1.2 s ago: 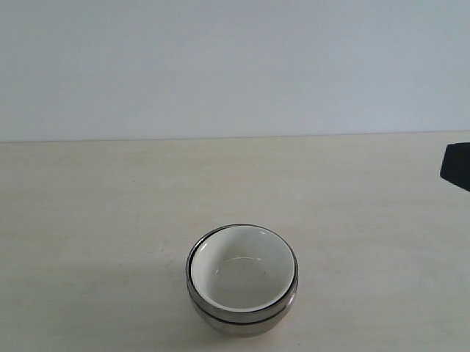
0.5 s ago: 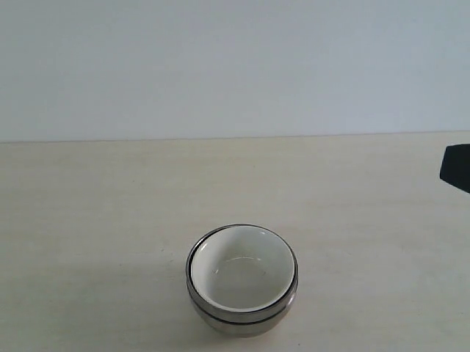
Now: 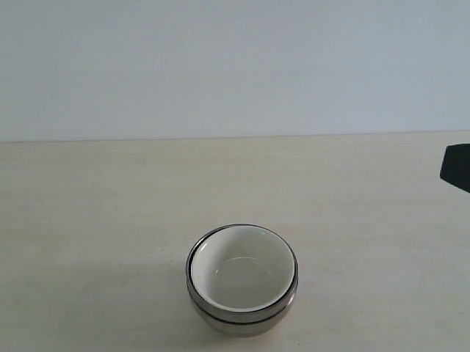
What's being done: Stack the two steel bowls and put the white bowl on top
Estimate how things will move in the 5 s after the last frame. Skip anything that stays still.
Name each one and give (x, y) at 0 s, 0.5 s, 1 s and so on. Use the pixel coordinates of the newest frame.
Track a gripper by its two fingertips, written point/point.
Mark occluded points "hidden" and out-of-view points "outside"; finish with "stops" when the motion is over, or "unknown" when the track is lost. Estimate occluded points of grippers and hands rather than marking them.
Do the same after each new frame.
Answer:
robot's right gripper: (441, 158)/(441, 158) (441, 158)/(441, 158) (441, 158)/(441, 158) (441, 158)/(441, 158) outside outside outside outside outside outside outside

